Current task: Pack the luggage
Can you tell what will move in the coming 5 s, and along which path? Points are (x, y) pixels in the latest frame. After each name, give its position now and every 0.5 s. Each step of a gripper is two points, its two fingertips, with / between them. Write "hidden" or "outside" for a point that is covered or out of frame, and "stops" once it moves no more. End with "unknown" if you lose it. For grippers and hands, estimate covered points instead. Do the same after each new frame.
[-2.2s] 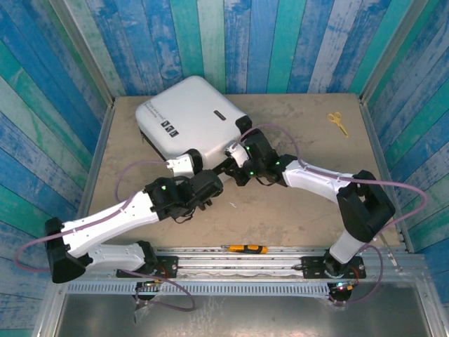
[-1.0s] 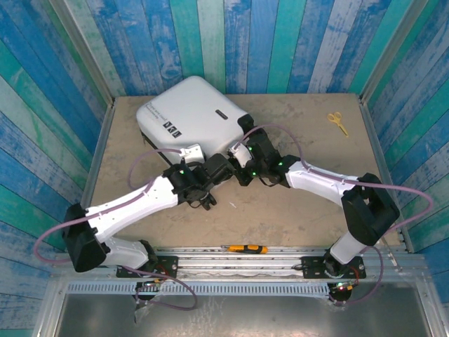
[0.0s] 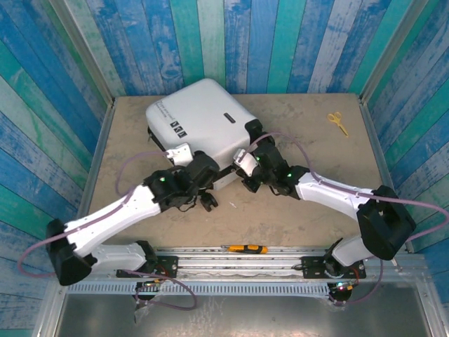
robot's left gripper: (191, 171)/(204, 166) (179, 169)/(193, 164) (192, 174)/(212, 168) (198, 177)/(219, 173) (201, 176)/(218, 171) (198, 182)/(218, 176) (202, 182)/(220, 175) (203, 176)/(222, 168) (203, 174)/(216, 169) stops

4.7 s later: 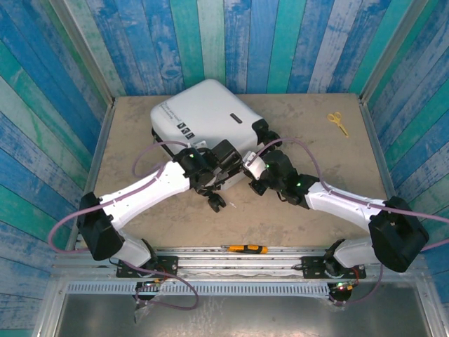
white hard-shell suitcase: (211, 137) (213, 137) (211, 139) (208, 143) (206, 144) (205, 143) stops
robot's left gripper: (205, 175)/(217, 170) (205, 173)/(215, 168) (193, 175)/(204, 170) (172, 174)/(182, 170) (151, 171)/(158, 167) (138, 166)/(154, 157) (175, 175)/(194, 169) (154, 181)/(179, 173) (161, 179)/(184, 172) (168, 183)/(184, 179) (168, 182)/(179, 179)
robot's right gripper: (245, 173)/(245, 173) (246, 172)/(246, 172) (247, 176)/(247, 176) (254, 178)/(254, 178) (255, 177)/(255, 177) stops

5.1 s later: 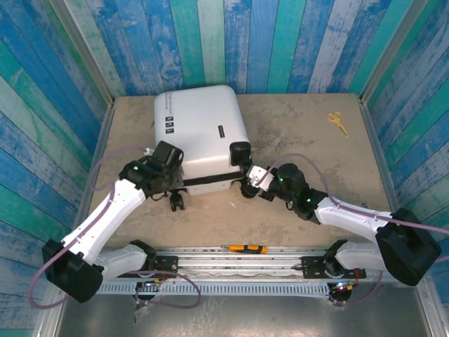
white hard-shell suitcase: (201, 143) (196, 140) (196, 140) (201, 140) (201, 141) (201, 141) (202, 141) (199, 143) (195, 144) (191, 146) (189, 149)
robot's left gripper: (165, 181)/(176, 178) (157, 176)/(168, 173) (149, 174)/(164, 168) (139, 155)/(159, 146) (215, 162)/(237, 158) (231, 163)/(253, 158) (240, 163)/(252, 160) (243, 164)/(254, 161) (231, 172)/(241, 170) (212, 177)/(222, 176) (198, 188)/(209, 191)
robot's right gripper: (253, 175)/(253, 175) (247, 173)/(247, 173) (248, 171)/(248, 171) (253, 170)/(253, 170) (255, 170)/(255, 170) (255, 169)/(255, 169) (256, 169)/(256, 169) (257, 172)/(257, 172) (251, 178)/(251, 178) (243, 175)/(243, 175) (242, 160)/(242, 160)

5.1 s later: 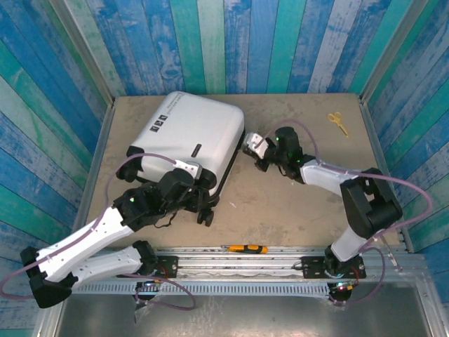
white hard-shell suitcase: (189, 150) (192, 150) (194, 147) (192, 147) (192, 147) (192, 147) (192, 147) (193, 146) (194, 145) (198, 146) (201, 147)
robot's left gripper: (197, 189)/(207, 192) (202, 190)/(212, 194) (204, 186)/(214, 191) (178, 168)/(203, 179) (198, 173)/(220, 184) (191, 188)/(213, 197) (187, 188)/(208, 195) (195, 186)/(206, 191) (200, 183)/(208, 191) (203, 181)/(210, 192) (204, 180)/(210, 192)
robot's right gripper: (245, 151)/(245, 151) (252, 123)/(252, 123) (251, 119)/(251, 119) (252, 124)/(252, 124) (252, 124)/(252, 124) (252, 124)/(252, 124) (252, 124)/(252, 124) (252, 124)/(252, 124) (252, 121)/(252, 121) (251, 116)/(251, 116) (247, 112)/(248, 112)

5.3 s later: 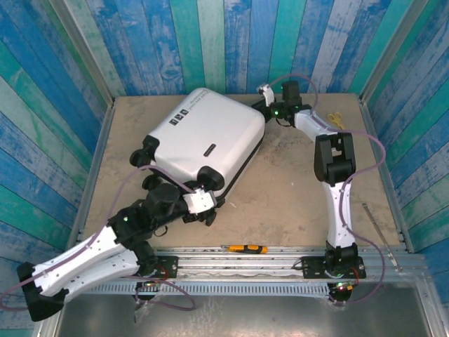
white hard-shell suitcase: (203, 148) (203, 148) (205, 148) (207, 147) (211, 139) (212, 137) (212, 137) (211, 136) (208, 134) (211, 128) (214, 125)
robot's left gripper: (206, 184)/(213, 203) (153, 160)/(182, 158) (145, 202)/(166, 192) (141, 178)/(161, 168) (135, 114)/(158, 111) (137, 126)/(163, 120) (155, 172)/(175, 162) (163, 173)/(182, 162) (164, 175)/(183, 164) (159, 156)/(178, 145) (157, 151)/(180, 142)
robot's right gripper: (245, 113)/(252, 107) (259, 101)/(267, 99) (253, 110)/(259, 108) (257, 124)/(262, 121) (264, 160)/(270, 157) (284, 151)/(294, 152) (269, 156)/(275, 161) (263, 150)/(266, 154) (259, 148)/(260, 149) (256, 159)/(257, 161) (243, 180)/(247, 182)

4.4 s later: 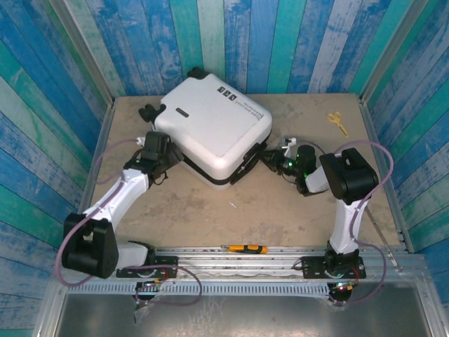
white hard-shell suitcase: (210, 128) (214, 125) (215, 124) (215, 124) (214, 122) (212, 120) (211, 120) (208, 119) (204, 119) stops
robot's left gripper: (160, 163)/(179, 151) (155, 152)/(176, 142) (159, 162)/(180, 153) (162, 178)/(181, 169) (164, 182)/(182, 173) (164, 184)/(183, 174) (164, 187)/(183, 177) (164, 188)/(183, 178) (165, 193)/(183, 182) stops
robot's right gripper: (258, 154)/(259, 156) (246, 166)/(249, 168) (241, 185)/(249, 179) (233, 185)/(240, 177) (229, 181)/(236, 173) (227, 174)/(235, 166) (225, 170)/(233, 163) (220, 167)/(227, 162) (216, 164)/(219, 163) (219, 165)/(219, 165) (230, 163)/(241, 159)

